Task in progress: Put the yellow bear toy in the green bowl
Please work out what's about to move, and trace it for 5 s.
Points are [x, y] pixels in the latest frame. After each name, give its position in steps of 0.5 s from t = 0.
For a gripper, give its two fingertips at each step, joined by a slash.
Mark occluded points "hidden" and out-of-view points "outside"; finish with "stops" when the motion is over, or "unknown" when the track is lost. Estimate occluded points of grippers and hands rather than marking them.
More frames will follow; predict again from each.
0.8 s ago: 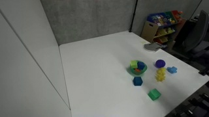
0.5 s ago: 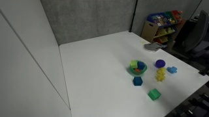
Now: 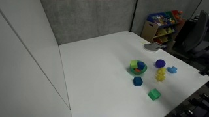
yellow bear toy: [161, 71] [161, 71] [161, 71] [161, 71] [161, 71] [161, 71] [161, 71] [161, 71] [161, 71] [160, 68] [159, 66]
gripper: outside [198, 36]/[194, 39] [189, 46]/[181, 49] [182, 54]/[172, 55] [176, 61]/[165, 61] [173, 65]/[163, 65] [173, 66]/[163, 66] [169, 70]/[159, 69] [167, 72]/[157, 71] [163, 72]/[158, 71] [161, 67]/[155, 67]

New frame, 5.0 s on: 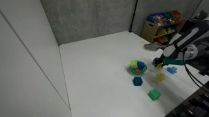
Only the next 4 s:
yellow bear toy: [159, 66] [154, 63] [149, 61] [143, 64] [143, 67] stops
purple ball: [158, 62] [157, 63] [156, 63] [154, 64] stops
gripper: [161, 67]/[155, 67] [156, 63]/[151, 63] [149, 61]/[144, 62] [146, 62]/[141, 63] [148, 60]/[141, 62] [151, 57]/[143, 59] [160, 55]/[152, 57] [173, 56]/[165, 58] [192, 51]/[182, 54]

